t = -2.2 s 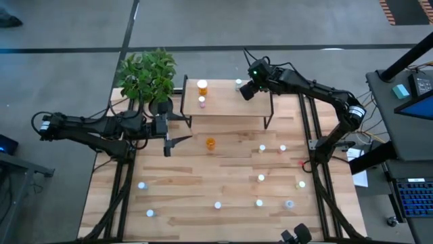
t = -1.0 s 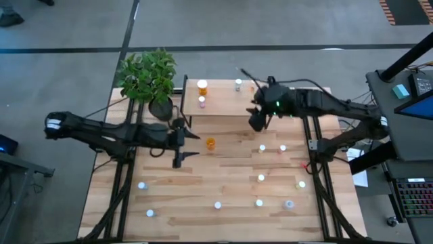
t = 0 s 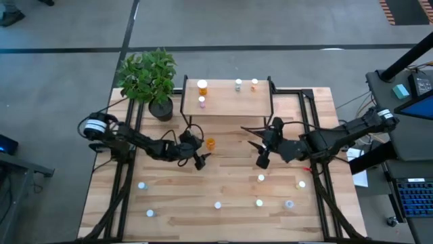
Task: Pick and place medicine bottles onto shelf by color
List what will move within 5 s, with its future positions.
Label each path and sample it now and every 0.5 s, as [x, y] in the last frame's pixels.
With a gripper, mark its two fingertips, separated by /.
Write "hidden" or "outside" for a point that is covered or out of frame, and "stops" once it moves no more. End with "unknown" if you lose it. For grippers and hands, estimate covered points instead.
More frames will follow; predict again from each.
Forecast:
orange pill bottle without white cap: [210, 144] [210, 144] [210, 143] [212, 143] [213, 138] [215, 118] [217, 110] [218, 105] stops
robot's left gripper: [205, 141]/[211, 153] [208, 137]/[215, 147] [209, 138]/[214, 145] [210, 139]/[215, 145] [216, 137]/[220, 143] [216, 113]/[222, 120] [217, 98]/[224, 104] [219, 98]/[225, 103] [218, 96]/[225, 101] [217, 94]/[225, 101] [215, 93]/[223, 102]
robot's right gripper: [248, 140]/[251, 133] [251, 139]/[254, 132] [251, 140]/[254, 132] [251, 140]/[254, 132] [251, 140]/[254, 132] [251, 140]/[254, 132] [251, 140]/[254, 132] [251, 140]/[254, 132] [251, 140]/[254, 132] [251, 140]/[254, 132] [251, 156]/[253, 148]

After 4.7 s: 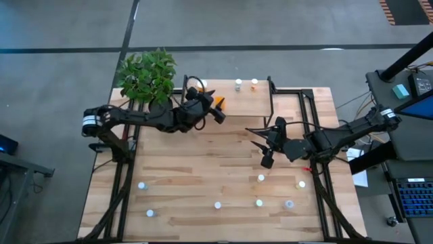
small yellow bottle with white cap: [262, 148] [262, 148] [262, 148] [262, 148] [262, 149] [261, 149] [259, 150] [252, 138] [246, 116] [243, 106] [239, 97]
robot's left gripper: [215, 90]/[223, 97] [217, 108]/[223, 119] [206, 131]/[209, 144] [200, 128]/[203, 141] [200, 126]/[203, 139] [200, 126]/[203, 139] [200, 126]/[203, 139] [196, 120]/[200, 133] [194, 119]/[198, 132] stops
robot's right gripper: [251, 142]/[254, 134] [251, 158]/[253, 150] [253, 161]/[255, 151] [261, 150]/[265, 141] [260, 153]/[264, 144] [260, 152]/[262, 146] [260, 151]/[262, 147] [251, 142]/[253, 138] [243, 106]/[245, 102] [237, 92]/[240, 89] [237, 93]/[240, 90]

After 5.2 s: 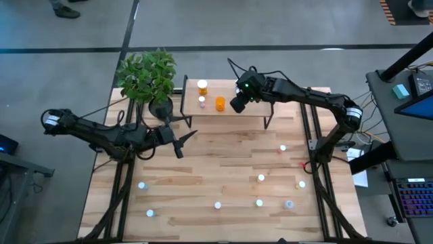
robot's right gripper: [237, 93]/[240, 90] [237, 94]/[241, 90] [236, 94]/[242, 88] [243, 96]/[250, 90] [259, 127]/[266, 121] [279, 144]/[287, 140] [278, 152]/[286, 148] [279, 149]/[286, 147] [280, 151]/[284, 149] [263, 152]/[265, 149] [261, 125]/[263, 121]

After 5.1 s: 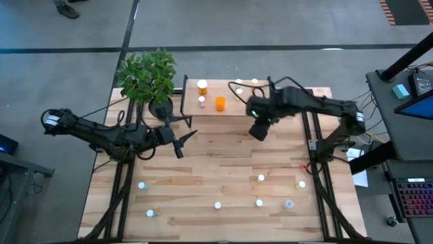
robot's right gripper: [258, 121]/[261, 117] [253, 99]/[254, 95] [252, 96]/[255, 92] [254, 95]/[256, 92] [253, 95]/[256, 89] [254, 91]/[258, 85] [248, 125]/[251, 118] [257, 169]/[257, 162] [262, 179]/[263, 170] [263, 185]/[262, 174] [260, 183]/[260, 172]

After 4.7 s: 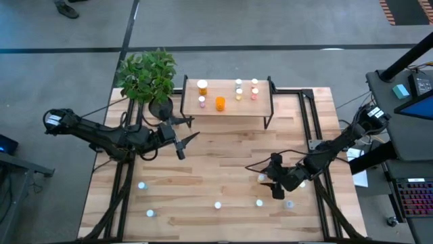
robot's right gripper: [260, 184]/[260, 173] [260, 182]/[260, 173] [259, 181]/[259, 175] [248, 160]/[250, 153] [259, 171]/[260, 163] [263, 183]/[263, 172] [262, 182]/[261, 173] [262, 181]/[261, 172] [262, 181]/[261, 172] [260, 184]/[259, 175] [258, 182]/[258, 177]

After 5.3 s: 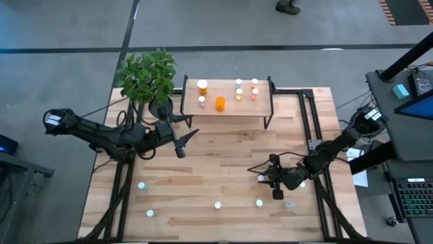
small yellow bottle with white cap: [260, 178] [248, 147] [238, 122] [238, 116] [239, 110] [239, 106] stops
robot's left gripper: [194, 116]/[199, 128] [194, 116]/[199, 128] [190, 110]/[196, 122] [186, 107]/[193, 118] [186, 107]/[193, 118] [186, 107]/[193, 118] [186, 107]/[193, 118] [194, 121]/[199, 133] [187, 157]/[192, 165] [146, 169]/[154, 177] [136, 178]/[143, 186]
robot's right gripper: [258, 182]/[258, 178] [243, 154]/[245, 150] [233, 116]/[235, 113] [234, 107]/[237, 104] [235, 105]/[239, 102] [234, 105]/[240, 101] [233, 102]/[240, 97] [239, 134]/[242, 125] [241, 158]/[241, 148] [246, 154]/[247, 144] [246, 154]/[246, 144]

